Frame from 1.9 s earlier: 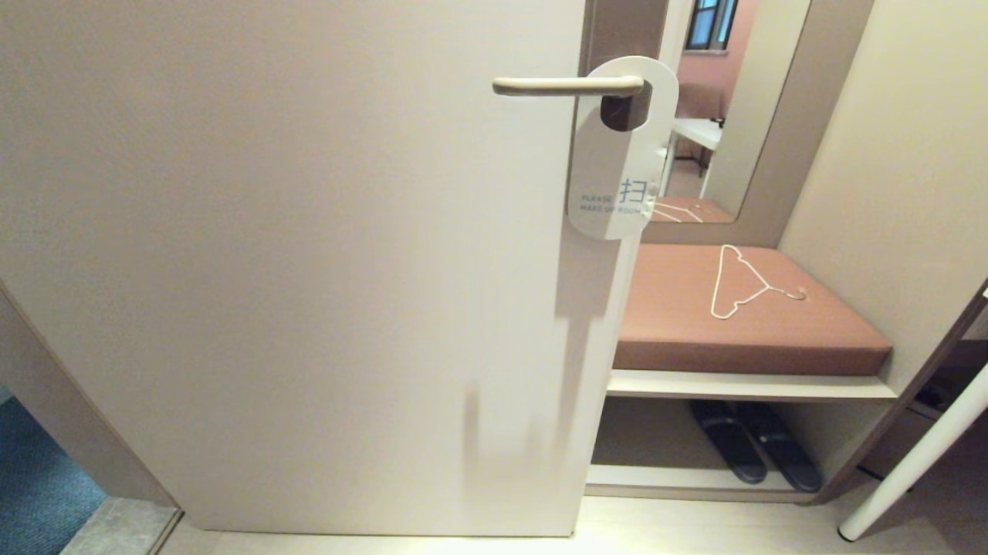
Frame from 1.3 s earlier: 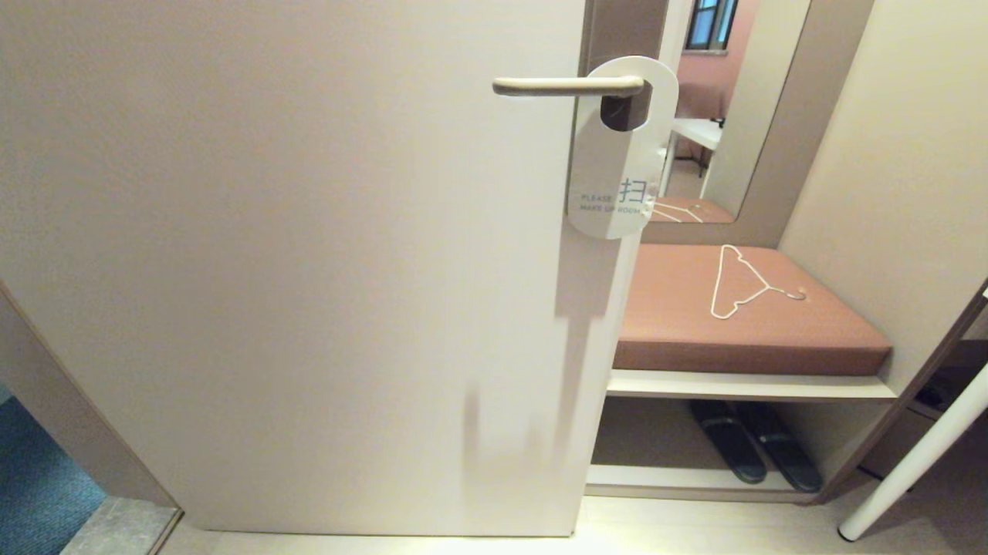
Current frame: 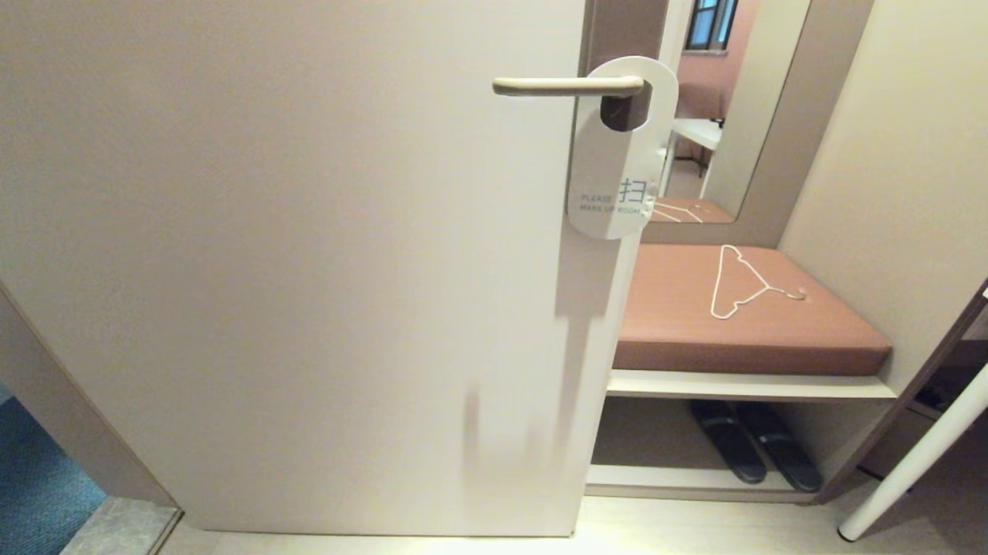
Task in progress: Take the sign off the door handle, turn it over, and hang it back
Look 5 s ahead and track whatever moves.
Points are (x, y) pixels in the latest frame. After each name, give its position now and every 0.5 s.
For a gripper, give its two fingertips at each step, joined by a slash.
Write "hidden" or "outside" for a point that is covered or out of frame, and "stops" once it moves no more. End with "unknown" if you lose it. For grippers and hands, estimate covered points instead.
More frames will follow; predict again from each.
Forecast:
robot's right gripper: outside outside outside outside (875, 167)/(877, 166) (790, 190)/(790, 189) (722, 209)/(722, 208) (696, 188)/(696, 188) (679, 184)/(679, 184) (677, 204)/(677, 186) (668, 228)/(665, 197)

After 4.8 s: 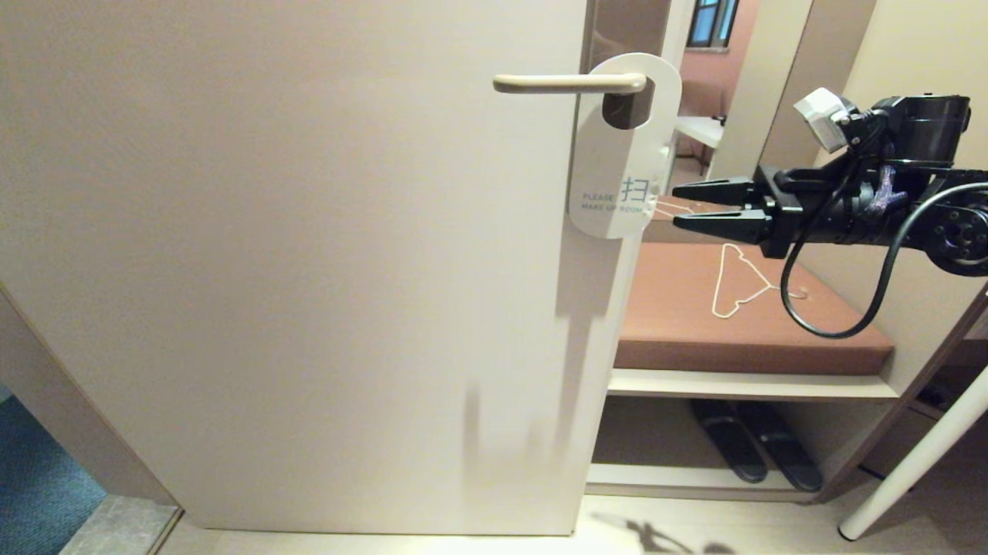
robot's right gripper: (675, 216)/(674, 188) (653, 236)/(647, 198) (640, 223)/(632, 186) (628, 216)/(619, 187) (606, 216)/(595, 186) (601, 217)/(591, 186) (603, 216)/(593, 185) (615, 211)/(605, 182) (614, 217)/(606, 187) (615, 210)/(607, 185) (612, 191)/(612, 191)

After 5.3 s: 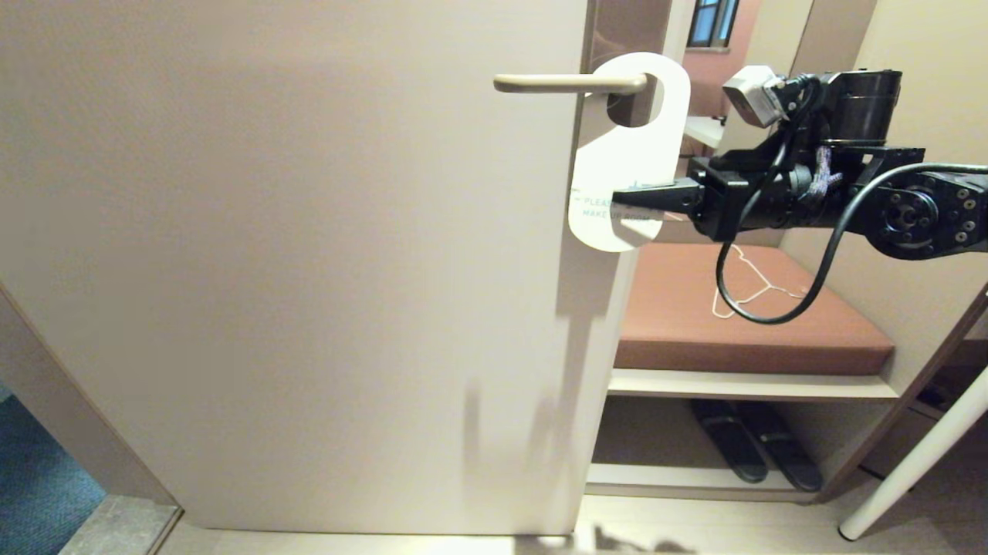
white door hanger sign: (628, 153) (627, 153) (622, 150) (611, 144) (596, 142) (576, 137) (558, 128) (544, 123) (526, 130) (523, 127) (521, 136)
robot's right gripper: (613, 192)/(613, 192) (612, 196)/(612, 196) (602, 194)/(602, 193) (592, 186)/(593, 185) (575, 184)/(576, 184) (560, 174)/(562, 174) (531, 169)/(533, 168) (524, 163)/(525, 162) (497, 166)/(498, 165) (492, 160)/(494, 160) (506, 174)/(508, 174)

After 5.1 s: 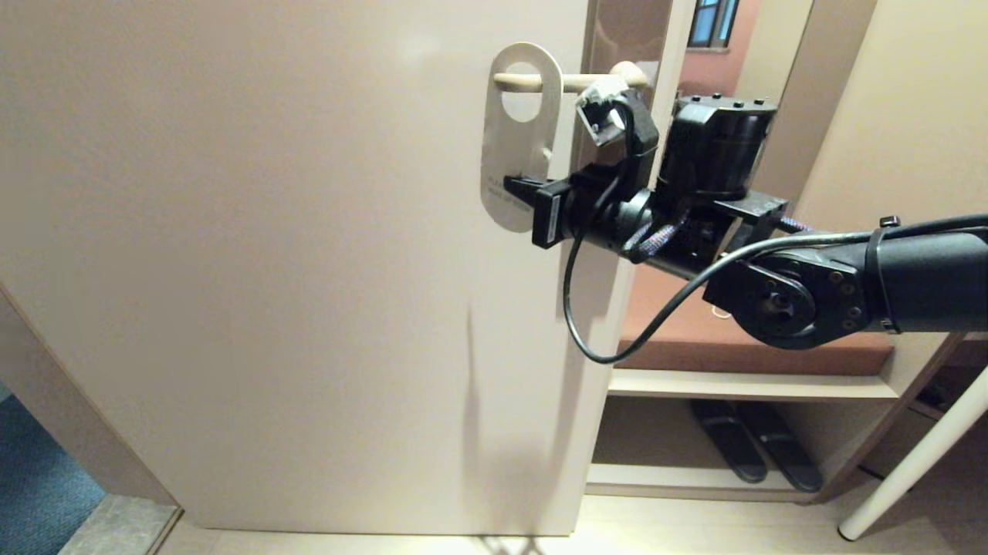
white door hanger sign: (520, 137) (516, 126) (501, 137) (525, 161) (613, 168) (665, 168) (651, 168) (628, 181) (599, 210) (568, 239) (556, 210)
robot's left gripper: outside outside outside outside outside outside outside outside outside outside (151, 361)/(152, 362)
robot's right gripper: (505, 176)/(507, 175) (501, 162)/(503, 161) (476, 173)/(477, 172) (503, 209)/(505, 208) (589, 220)/(590, 219) (655, 212)/(657, 211) (622, 226)/(624, 224) (597, 250)/(598, 248) (563, 302)/(564, 300) (543, 326)/(544, 324) (533, 286)/(534, 284)

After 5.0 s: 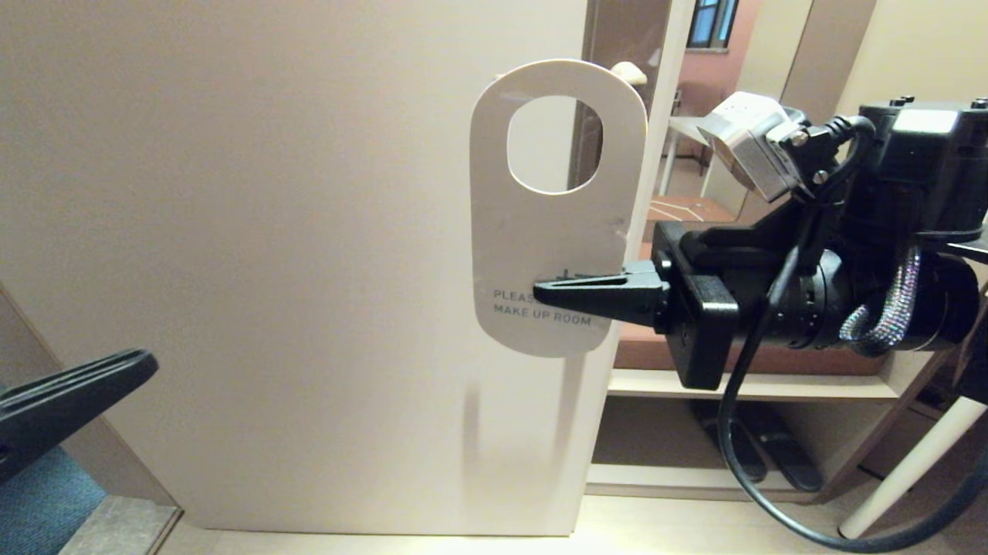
white door hanger sign: (556, 210) (542, 196) (532, 189) (528, 190) (528, 190) (530, 187) (531, 187) (527, 186) (522, 183) (521, 185) (517, 191)
robot's left gripper: (151, 361)/(152, 362) (313, 313)/(314, 314) (384, 336)/(385, 337) (403, 326)/(421, 347) (406, 312)/(447, 353) (434, 298)/(488, 347) (473, 309)/(538, 371) (506, 292)/(578, 353) (529, 311)/(610, 383) (544, 319)/(634, 403) (553, 321)/(621, 383)
robot's right gripper: (533, 286)/(534, 284) (523, 273)/(524, 271) (510, 261)/(511, 259) (509, 265)/(509, 263) (509, 271)/(509, 269) (511, 274)/(510, 272) (511, 280)/(511, 278) (502, 279)/(502, 277) (500, 281)/(500, 278) stops

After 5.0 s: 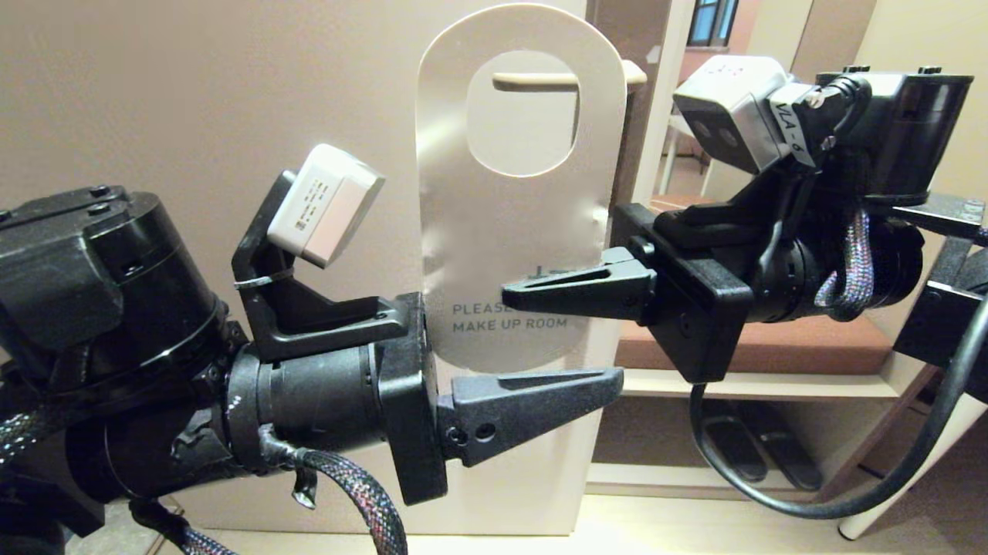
white door hanger sign: (517, 191) (521, 189) (512, 200) (483, 229) (454, 259) (332, 265) (233, 278) (199, 274) (242, 264) (284, 254) (292, 259)
robot's left gripper: (553, 321)/(621, 383) (582, 349)/(590, 356) (586, 355)/(594, 364) (577, 370)/(585, 379) (513, 399)/(518, 408) (409, 358)/(413, 364) (315, 370)/(318, 376) (290, 356)/(294, 361) (301, 317)/(306, 319) (320, 321)/(326, 324) (319, 325)/(325, 328)
robot's right gripper: (499, 288)/(498, 285) (499, 288)/(499, 285) (502, 293)/(501, 284) (508, 333)/(497, 263) (519, 356)/(502, 258) (544, 322)/(537, 238) (584, 278)/(593, 241) (622, 230)/(623, 229) (710, 234)/(711, 233) (832, 303)/(834, 303) (918, 434)/(920, 434)

